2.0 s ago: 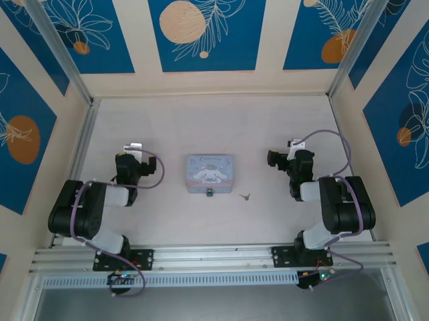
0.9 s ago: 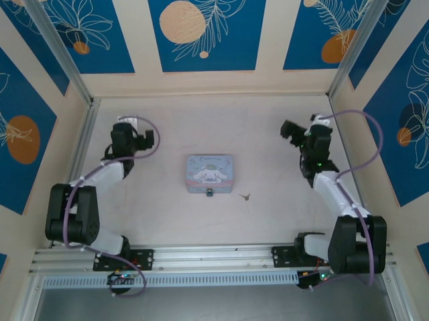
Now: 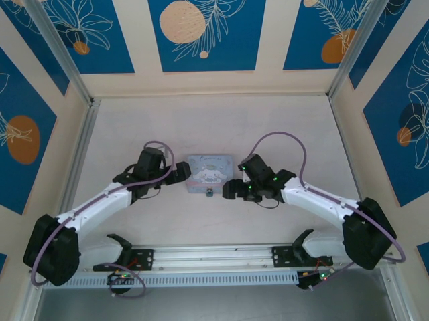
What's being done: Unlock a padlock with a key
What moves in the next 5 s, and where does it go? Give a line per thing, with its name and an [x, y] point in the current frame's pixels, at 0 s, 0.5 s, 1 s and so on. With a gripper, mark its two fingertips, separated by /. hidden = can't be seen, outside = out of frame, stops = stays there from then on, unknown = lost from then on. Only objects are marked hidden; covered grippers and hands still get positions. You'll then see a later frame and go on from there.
light blue cartoon tin box: [210, 174] [210, 173] [217, 161] stops
small teal padlock: [210, 193] [210, 192] [218, 179] stops
robot's left gripper: [165, 173]/[185, 167] [176, 172]/[196, 166] [191, 153]/[211, 147] [181, 150]/[201, 144] [171, 159]/[190, 152] stops
robot's right gripper: [229, 190]/[247, 192] [224, 183]/[240, 185] [224, 168]/[239, 171] [227, 166]/[243, 170] [241, 188]/[254, 189] [243, 193]/[253, 190] [245, 193]/[253, 191] [247, 192]/[251, 191] [246, 193]/[253, 191] [246, 194]/[254, 192] [248, 194]/[250, 194]

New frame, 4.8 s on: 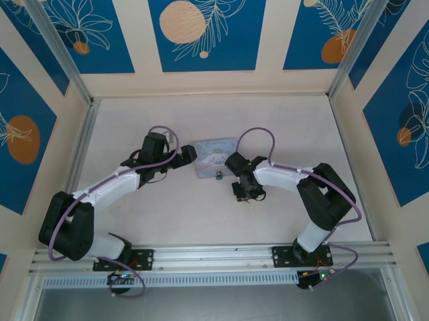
small metal keys on a ring: [246, 200] [244, 199] [232, 181] [231, 169] [232, 167] [232, 166] [233, 165] [233, 164] [233, 161] stops
robot's left gripper: [173, 158]/[192, 151] [174, 156]/[193, 149] [180, 157]/[197, 150] [201, 158]/[213, 153] [213, 158]/[221, 155] [217, 159]/[225, 157] [223, 163]/[230, 162] [228, 163]/[231, 163] [223, 160]/[229, 160] [224, 160]/[231, 160] [226, 159]/[233, 160]
robot's right gripper: [247, 195]/[252, 193] [248, 192]/[249, 192] [237, 173]/[237, 173] [234, 163]/[234, 163] [236, 161]/[236, 161] [238, 160]/[238, 161] [237, 158]/[237, 159] [237, 158]/[237, 158] [241, 155]/[241, 155] [239, 155]/[239, 155] [236, 152]/[236, 152]

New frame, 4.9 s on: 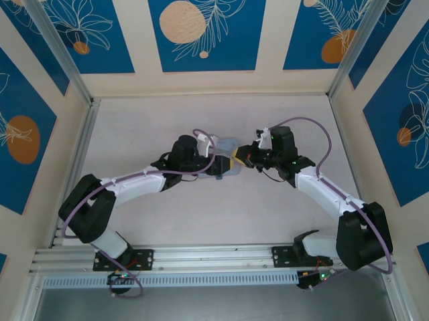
small metal keys on a ring: [232, 159] [231, 159] [231, 159] [229, 156] [225, 152] [222, 149] stops
robot's left gripper: [226, 160]/[233, 161] [225, 157]/[231, 158] [227, 159]/[232, 160] [221, 161]/[228, 161] [215, 154]/[226, 145] [217, 151]/[220, 133] [222, 150]/[220, 132] [222, 145]/[220, 132] [221, 147]/[220, 133] [221, 148]/[220, 135] [221, 147]/[221, 137]
robot's right gripper: [236, 152]/[236, 153] [234, 152]/[234, 153] [233, 152]/[234, 152] [239, 148]/[240, 148] [236, 144]/[237, 144] [228, 141]/[228, 141] [223, 141]/[223, 141] [230, 146]/[230, 146] stops

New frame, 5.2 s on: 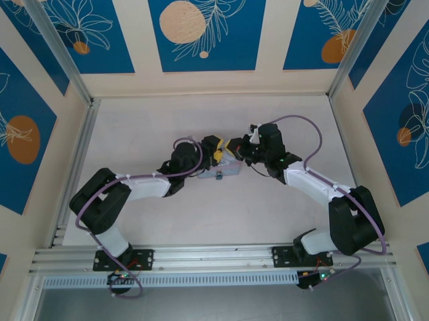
small metal keys on a ring: [223, 149] [223, 149] [224, 149] [224, 150] [221, 149] [220, 141] [219, 140] [219, 138] [219, 138] [224, 136] [226, 139]
robot's left gripper: [221, 147]/[221, 138] [221, 146]/[221, 139] [221, 144]/[221, 142] [221, 144]/[221, 144] [216, 140]/[216, 140] [214, 130]/[215, 130] [214, 131]/[214, 130] [214, 130]/[214, 130] [214, 130]/[214, 130] [207, 139]/[214, 127] [206, 123]/[215, 115]
robot's right gripper: [230, 143]/[230, 144] [230, 144]/[230, 144] [230, 145]/[231, 145] [232, 144]/[233, 144] [239, 147]/[243, 155] [234, 137]/[238, 143] [225, 133]/[228, 137] [223, 134]/[225, 137] [223, 135]/[224, 136] [229, 133]/[229, 133] [232, 137]/[232, 137]

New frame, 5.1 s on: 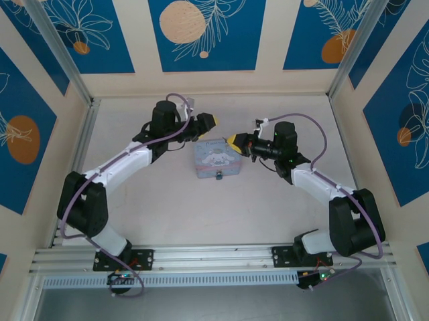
small metal keys on a ring: [226, 140] [222, 142] [222, 142] [222, 142] [222, 144] [217, 140] [217, 137] [216, 137] stops
robot's left gripper: [208, 126]/[216, 120] [215, 130]/[220, 126] [219, 134]/[223, 131] [223, 133]/[223, 132] [222, 135]/[222, 135] [215, 131]/[215, 131] [211, 127]/[211, 127] stops
robot's right gripper: [231, 137]/[231, 138] [227, 140]/[227, 140] [226, 139]/[226, 139] [226, 138]/[226, 138] [230, 132]/[232, 139] [232, 129]/[233, 135] [222, 128]/[222, 134] [220, 129]/[221, 133] [228, 125]/[228, 129] [220, 126]/[221, 130] [218, 126]/[218, 130]

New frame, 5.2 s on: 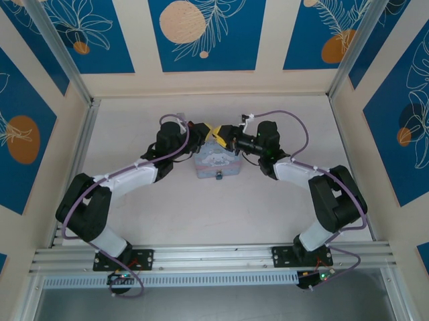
small metal keys on a ring: [213, 134] [212, 136] [212, 136] [212, 136] [211, 136] [211, 137] [213, 138] [223, 142] [227, 148] [232, 154] [235, 159]
robot's left gripper: [209, 125]/[210, 125] [209, 125]/[209, 125] [209, 125]/[209, 125] [207, 126]/[207, 126] [206, 127]/[206, 127] [206, 129]/[206, 129] [206, 131]/[206, 131] [191, 143]/[204, 128] [188, 161]/[209, 157] [202, 178]/[222, 178] [211, 175]/[230, 177]
robot's right gripper: [216, 127]/[217, 131] [215, 130]/[216, 133] [215, 130]/[216, 132] [216, 131]/[216, 132] [216, 132]/[216, 132] [216, 132]/[216, 133] [216, 133]/[217, 133] [230, 139]/[230, 139] [241, 145]/[241, 146] [243, 152]/[243, 152] [241, 156]/[241, 157]

